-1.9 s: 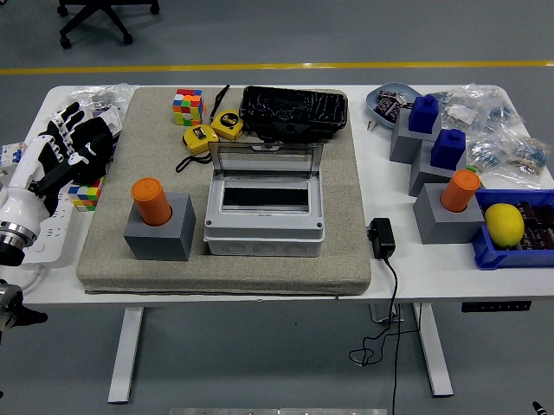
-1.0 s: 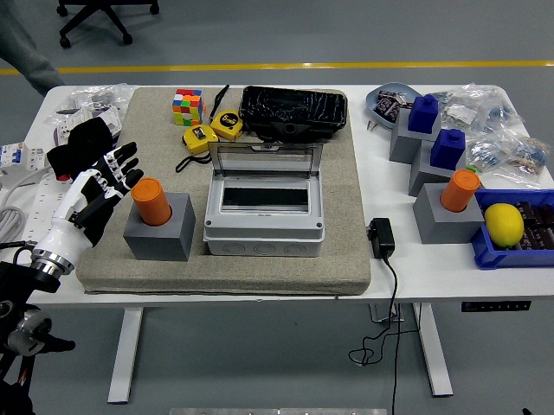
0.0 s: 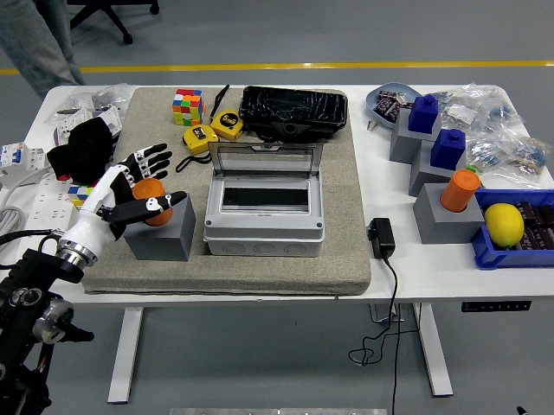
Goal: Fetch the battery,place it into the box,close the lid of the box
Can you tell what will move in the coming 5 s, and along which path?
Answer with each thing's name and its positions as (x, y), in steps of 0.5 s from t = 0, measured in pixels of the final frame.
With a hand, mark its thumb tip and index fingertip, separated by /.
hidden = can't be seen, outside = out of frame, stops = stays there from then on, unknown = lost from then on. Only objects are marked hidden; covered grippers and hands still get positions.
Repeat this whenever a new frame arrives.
orange cylindrical battery: (153, 202) (155, 203) (154, 203) (153, 203) (151, 204) (151, 200) (146, 183) (184, 182) (232, 207) (250, 205) (253, 196)
left robot hand: (186, 195)/(166, 145) (190, 200)/(174, 158) (190, 200)/(172, 176) (189, 196)/(167, 190) (191, 193)/(151, 193) (191, 185)/(144, 188) (192, 165)/(139, 170) (239, 179)/(182, 180) (287, 208)/(230, 206) (305, 207)/(250, 201) (306, 201)/(253, 190)
right robot hand: (518, 407)/(552, 413) (518, 407)/(552, 413) (518, 408)/(552, 413) (520, 407)/(552, 413) (520, 405)/(552, 413) (520, 404)/(552, 413) (521, 404)/(552, 413) (523, 404)/(552, 413) (522, 401)/(552, 413) stops
human hand on the left: outside (94, 38)/(95, 49) (93, 61)/(92, 70) (162, 42)/(161, 51) (166, 54)/(165, 63) (195, 35)/(195, 45) (229, 52)/(229, 61) (212, 59)/(211, 69) (212, 60)/(210, 71) (214, 64)/(212, 75) (216, 57)/(215, 68)
human hand on the right: outside outside outside (325, 19)/(328, 30) (284, 57)/(285, 67) (340, 64)/(340, 71) (371, 76)/(365, 83) (349, 71)/(351, 77) (344, 68)/(348, 74) (343, 68)/(350, 73) (296, 79)/(299, 93)

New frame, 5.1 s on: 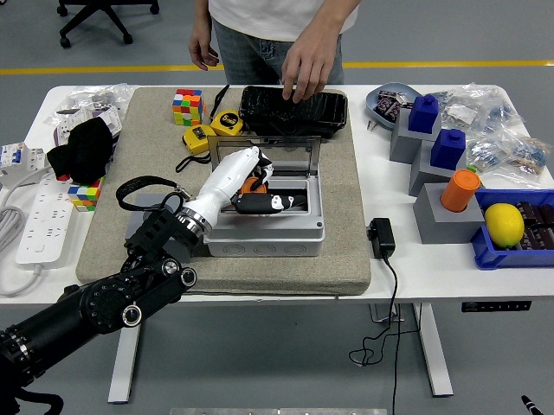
orange cylindrical battery: (254, 194) (258, 190) (259, 190) (258, 190) (256, 202) stops
transparent hinged box lid: (264, 156) (264, 156) (264, 156) (264, 156) (265, 155) (265, 155) (265, 155) (265, 155) (265, 155) (266, 161) (265, 187)
left robot hand: (306, 200)/(254, 188) (311, 198)/(259, 185) (312, 199)/(261, 185) (313, 200)/(275, 187) (316, 198)/(290, 181) (326, 201)/(304, 180) (331, 169)/(308, 140) (313, 139)/(289, 93) (293, 152)/(274, 108) (303, 189)/(284, 143) (310, 242)/(298, 195)
human hand on the left: (216, 55)/(216, 66) (217, 49)/(216, 60) (218, 44)/(218, 55) (219, 46)/(218, 56) (219, 47)/(217, 58) (219, 48)/(217, 59) (219, 48)/(217, 59) (218, 48)/(217, 59) (218, 48)/(217, 59) (218, 48)/(217, 59) (225, 38)/(224, 48)
human hand on the right: (284, 82)/(287, 98) (265, 115)/(263, 139) (264, 132)/(264, 158) (264, 136)/(264, 162) stops

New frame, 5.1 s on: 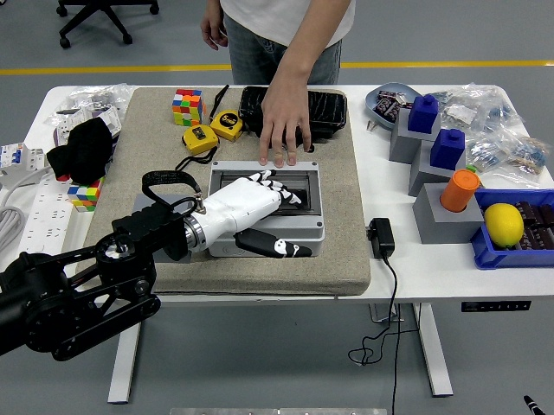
left robot hand: (312, 252)/(301, 205) (311, 167)/(310, 128) (126, 92)/(127, 79) (27, 107)/(25, 93) (32, 125)/(29, 108) (16, 125)/(17, 108) (18, 121)/(18, 111) (15, 120)/(10, 111) (11, 126)/(5, 112) (7, 138)/(5, 112) (2, 138)/(6, 119)
right robot hand: (525, 397)/(552, 413) (523, 400)/(552, 413) (522, 402)/(552, 413) (521, 400)/(552, 413) (515, 395)/(551, 413) (509, 398)/(547, 413) stops
human hand on the right: (265, 137)/(263, 164) (255, 132)/(263, 163) (162, 76)/(190, 74) outside outside outside outside outside outside outside outside

